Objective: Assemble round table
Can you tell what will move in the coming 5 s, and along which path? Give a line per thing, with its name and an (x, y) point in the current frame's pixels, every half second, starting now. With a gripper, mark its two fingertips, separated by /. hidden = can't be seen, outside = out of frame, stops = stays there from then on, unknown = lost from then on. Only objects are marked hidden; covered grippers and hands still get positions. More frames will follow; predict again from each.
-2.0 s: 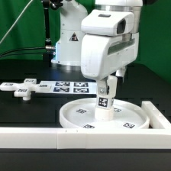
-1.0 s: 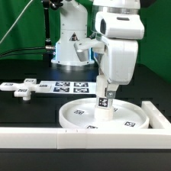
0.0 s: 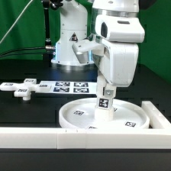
gripper: (107, 96)/(102, 89) (104, 95)/(104, 88) (100, 93)/(109, 89) (97, 92)/(113, 90) (97, 91)/(115, 91) (98, 90)/(115, 93) (101, 89)/(115, 94) (99, 89)/(118, 96) (94, 90)/(123, 94) (94, 92)/(124, 90) (94, 94)/(119, 89)

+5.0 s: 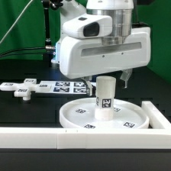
gripper: (94, 94)/(119, 89) (99, 96)/(117, 88) (101, 98)/(112, 89) (106, 98)/(107, 88) (107, 97)/(104, 89) (105, 96)/(105, 90) (100, 95)/(110, 90) (98, 95)/(111, 91) (96, 94)/(114, 92) (96, 93)/(115, 93) (98, 92)/(114, 95)

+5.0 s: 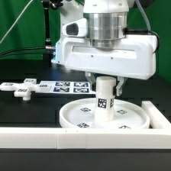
gripper: (98, 92)/(114, 95) (100, 91)/(113, 95) (103, 91)/(110, 96) (103, 90)/(111, 98) (99, 87)/(123, 91) (97, 89)/(124, 91) (93, 82)/(121, 82) (86, 80)/(114, 79) (66, 77)/(94, 76) (58, 81)/(85, 79) (54, 82)/(80, 79)

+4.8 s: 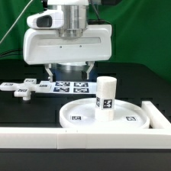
white cross-shaped table base: (26, 88) (26, 88) (26, 88) (26, 88) (26, 88) (26, 88) (26, 88) (26, 88) (26, 88) (33, 86) (58, 79)
gripper: (55, 82)/(81, 80) (42, 83)/(63, 77) (37, 82)/(59, 78) (18, 80)/(41, 76) (14, 83)/(37, 80) (12, 85)/(35, 81) (13, 87)/(35, 83) (13, 89)/(35, 85) (15, 90)/(34, 86) (18, 89)/(33, 86) (45, 81)/(61, 79)

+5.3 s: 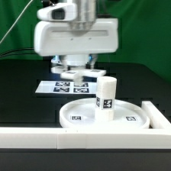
white cross-shaped table base: (78, 73) (94, 69) (102, 63) (108, 56) (111, 58) (109, 64) (107, 70) (106, 74) (106, 75) stops
gripper: (71, 73)/(87, 71) (90, 67)/(108, 66) (93, 64)/(111, 62) (102, 54)/(121, 53) (102, 58)/(121, 57) (99, 65)/(118, 64) (97, 69)/(116, 68) (96, 75)/(115, 73) (96, 75)/(115, 73) (96, 75)/(115, 74) (96, 74)/(117, 75)

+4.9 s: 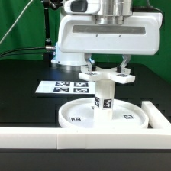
gripper: (96, 74)/(116, 75) (99, 74)/(117, 76) (101, 74)/(114, 77) (104, 74)/(109, 77) (108, 74)/(104, 78) (110, 69)/(105, 74) (107, 64)/(110, 67) (105, 65)/(125, 66) (102, 67)/(129, 66) (99, 71)/(131, 69) (100, 73)/(129, 69)

